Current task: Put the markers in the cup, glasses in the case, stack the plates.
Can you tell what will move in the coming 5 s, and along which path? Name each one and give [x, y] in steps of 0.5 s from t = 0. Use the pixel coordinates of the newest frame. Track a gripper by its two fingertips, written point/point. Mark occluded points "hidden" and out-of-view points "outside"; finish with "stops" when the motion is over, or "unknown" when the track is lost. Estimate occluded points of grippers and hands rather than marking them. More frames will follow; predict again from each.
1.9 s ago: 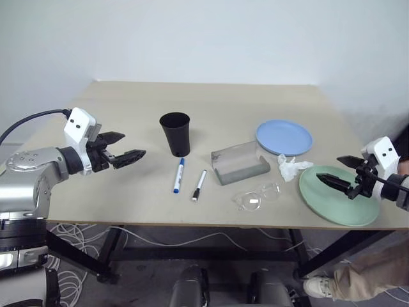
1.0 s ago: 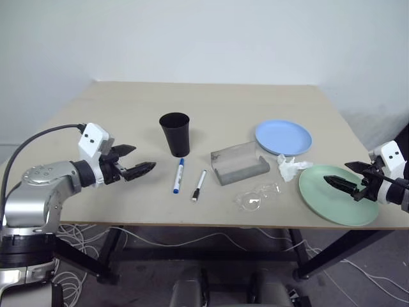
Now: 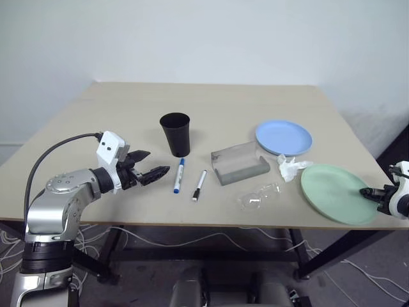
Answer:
green plate: [340, 194] [334, 159] [306, 133] [281, 131] [275, 134] stops
crumpled white tissue: [292, 168] [290, 167] [287, 166] [286, 165] [284, 165] [283, 163] [283, 157] [283, 151] [280, 137] [278, 139] [276, 141]
left gripper: [151, 153]/[170, 168] [151, 153]/[170, 168] [150, 153]/[170, 167] [147, 154]/[168, 167] [146, 155]/[168, 168] [146, 155]/[168, 168] [147, 155]/[168, 168] [147, 155]/[169, 168] [161, 153]/[181, 168] [185, 150]/[202, 169] [208, 148]/[222, 170]
right gripper: [364, 194]/[360, 191] [362, 163]/[359, 159] [334, 139]/[334, 130] [303, 131]/[305, 122] [293, 141]/[286, 143] [287, 151]/[277, 158] [284, 149]/[277, 154] [282, 147]/[277, 151] [287, 132]/[280, 138] [299, 130]/[287, 143] [311, 129]/[295, 147]

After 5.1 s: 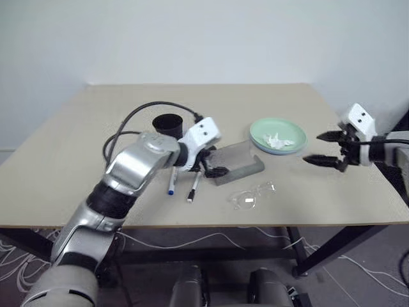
clear glasses: [253, 196] [253, 194] [253, 191] [252, 190] [254, 194] [255, 196] [255, 196] [254, 193] [247, 171] [241, 162] [239, 161]
left gripper: [216, 148]/[229, 171] [229, 157]/[239, 175] [242, 166]/[248, 180] [250, 174]/[253, 183] [251, 169]/[257, 185] [254, 169]/[261, 190] [257, 174]/[262, 195] [254, 182]/[256, 189] [249, 165]/[252, 173] [243, 156]/[245, 162] [239, 154]/[242, 161]
right gripper: [316, 137]/[302, 159] [318, 141]/[303, 163] [319, 146]/[304, 166] [320, 148]/[304, 169] [318, 148]/[303, 169] [315, 149]/[300, 170] [314, 150]/[299, 171] stops

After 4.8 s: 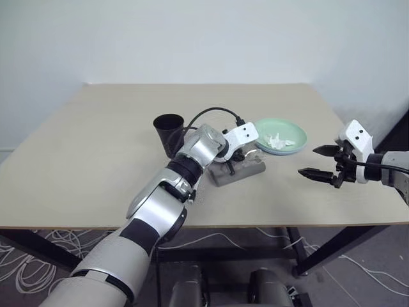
clear glasses: [240, 159] [238, 163] [236, 167] [236, 169] [236, 170] hidden hidden hidden hidden hidden hidden
gray glasses case: [235, 164] [235, 165] [236, 165] [237, 166] [237, 167] [239, 171] [239, 173] [239, 173] [238, 174] [239, 174] [241, 174]
left gripper: [241, 153]/[243, 159] [237, 155]/[241, 164] [232, 157]/[238, 169] [223, 146]/[229, 158] [215, 138]/[219, 144] [222, 158]/[226, 163] [219, 161]/[224, 170] [205, 161]/[218, 173] [192, 165]/[213, 178] [189, 178]/[207, 184] [192, 182]/[208, 185]
right gripper: [313, 150]/[298, 171] [312, 150]/[297, 171] [311, 150]/[296, 171] [309, 149]/[295, 170] [307, 149]/[293, 169] [307, 150]/[293, 171] [303, 151]/[290, 171] [295, 153]/[283, 174] [289, 155]/[279, 177] stops

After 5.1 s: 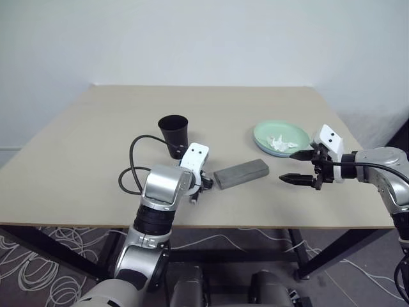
black-capped marker: [197, 187] [198, 181] [195, 126] [179, 97] [171, 102] hidden hidden hidden hidden hidden hidden
blue-capped marker: hidden hidden [178, 177] [178, 177] [178, 177] [178, 177] [178, 177] [178, 177] [179, 176] [199, 126] [192, 88]
left gripper: [192, 182]/[209, 185] [196, 174]/[205, 176] [193, 116]/[199, 117] [176, 85]/[182, 85] [167, 101]/[176, 101] [168, 128]/[182, 129] [170, 154]/[188, 157] [171, 169]/[190, 172] [176, 168]/[188, 171] [197, 120]/[204, 123] [187, 80]/[197, 81]
right gripper: [289, 156]/[279, 177] [288, 156]/[278, 177] [287, 155]/[276, 176] [285, 155]/[274, 175] [284, 154]/[273, 175] [283, 153]/[273, 174] [283, 153]/[272, 174] [282, 153]/[272, 174] [282, 152]/[272, 174] [282, 150]/[271, 171] [281, 149]/[271, 170]

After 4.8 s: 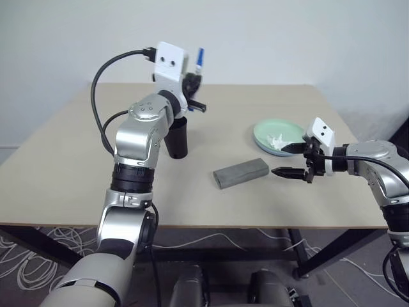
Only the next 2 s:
blue-capped marker: [196, 79] [185, 101] [176, 119] hidden [177, 134]
left gripper: [194, 75]/[201, 76] [178, 88]/[191, 87] [162, 99]/[185, 97] [149, 108]/[183, 112] [135, 130]/[158, 143]
right gripper: [281, 149]/[271, 170] [280, 149]/[270, 170] [280, 150]/[270, 171] [278, 148]/[268, 168] [276, 145]/[265, 164]

